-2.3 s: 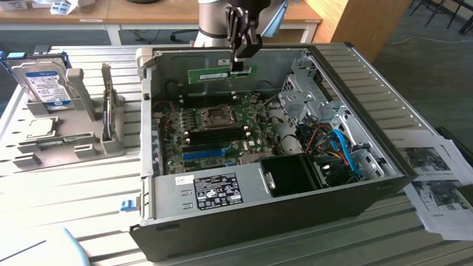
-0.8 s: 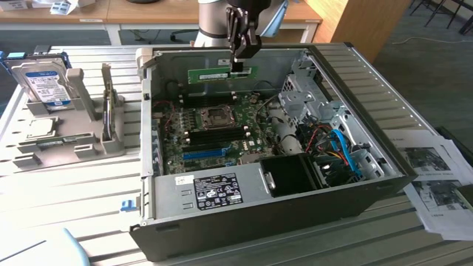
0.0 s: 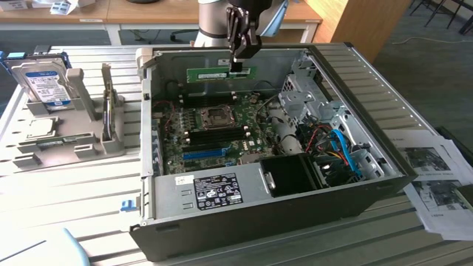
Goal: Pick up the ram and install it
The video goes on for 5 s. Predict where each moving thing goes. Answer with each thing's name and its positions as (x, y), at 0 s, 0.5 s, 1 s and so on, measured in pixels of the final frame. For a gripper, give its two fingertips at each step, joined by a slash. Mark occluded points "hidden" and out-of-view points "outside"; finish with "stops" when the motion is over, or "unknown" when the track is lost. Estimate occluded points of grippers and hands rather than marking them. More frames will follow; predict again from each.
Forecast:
green RAM stick: (222, 75) (221, 75) (221, 77) (221, 79) (221, 80) (221, 80) (220, 80) (220, 83) (220, 86) (219, 90) (219, 93)
black robot gripper: (236, 72)/(236, 69) (236, 73)/(235, 70) (236, 75)/(235, 72) (236, 77)/(235, 74) (236, 77)/(235, 75) (236, 78)/(235, 75) (236, 78)/(235, 75) (235, 81)/(234, 78) (234, 84)/(234, 81) (234, 88)/(233, 85) (234, 91)/(233, 88)

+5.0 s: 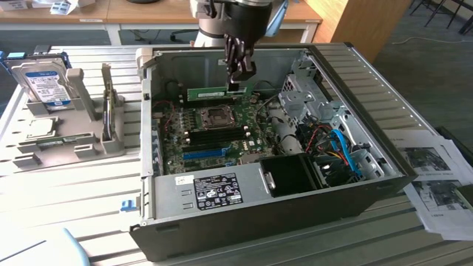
green RAM stick: (219, 93) (219, 95) (218, 97) (218, 99) (218, 101) (218, 102) (218, 104) (217, 106) (217, 108) stops
black robot gripper: (234, 91)/(233, 88) (233, 93)/(232, 90) (233, 95)/(232, 92) (233, 96)/(232, 93) (232, 98)/(231, 95) (232, 100)/(231, 97) (232, 101)/(231, 98) (231, 104)/(230, 101) (231, 106)/(230, 103) stops

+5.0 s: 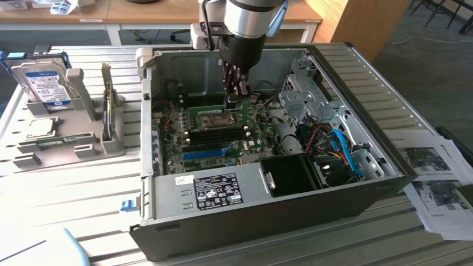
green RAM stick: (217, 112) (217, 113) (217, 115) (217, 117) (216, 118) (216, 119) (216, 121) stops
black robot gripper: (231, 109)/(230, 106) (230, 111)/(230, 108) (230, 113)/(229, 110) (230, 114)/(229, 111) (230, 116)/(229, 113) (230, 117)/(229, 114) (229, 119)/(228, 116) stops

